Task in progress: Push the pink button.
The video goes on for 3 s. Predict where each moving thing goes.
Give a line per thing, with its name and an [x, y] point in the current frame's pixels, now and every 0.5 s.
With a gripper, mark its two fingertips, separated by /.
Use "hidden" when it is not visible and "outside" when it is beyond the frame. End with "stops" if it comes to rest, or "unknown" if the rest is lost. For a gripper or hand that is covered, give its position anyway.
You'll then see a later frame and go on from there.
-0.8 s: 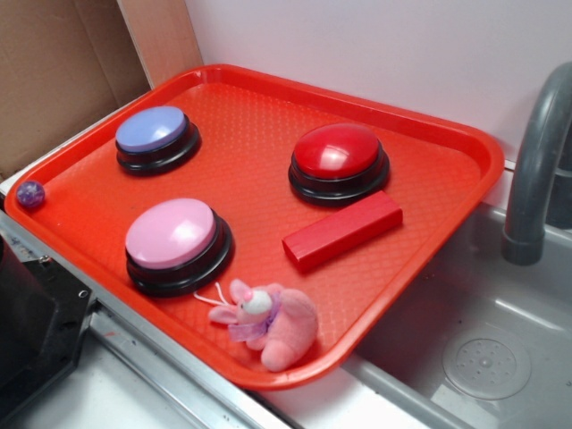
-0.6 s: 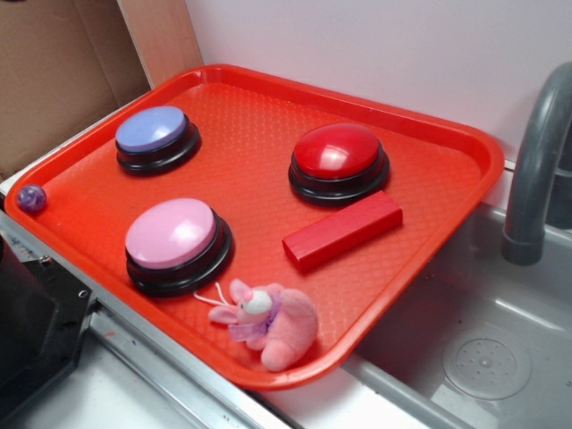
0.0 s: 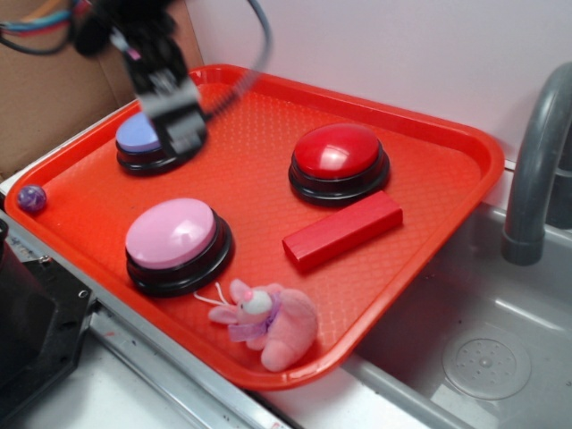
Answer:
robot's right gripper: [159, 86]/[190, 133] [187, 117]/[210, 166] [147, 178]/[173, 225] [153, 189]/[182, 234] [189, 203]/[218, 249] [148, 144]/[177, 191] [124, 120]/[158, 160]

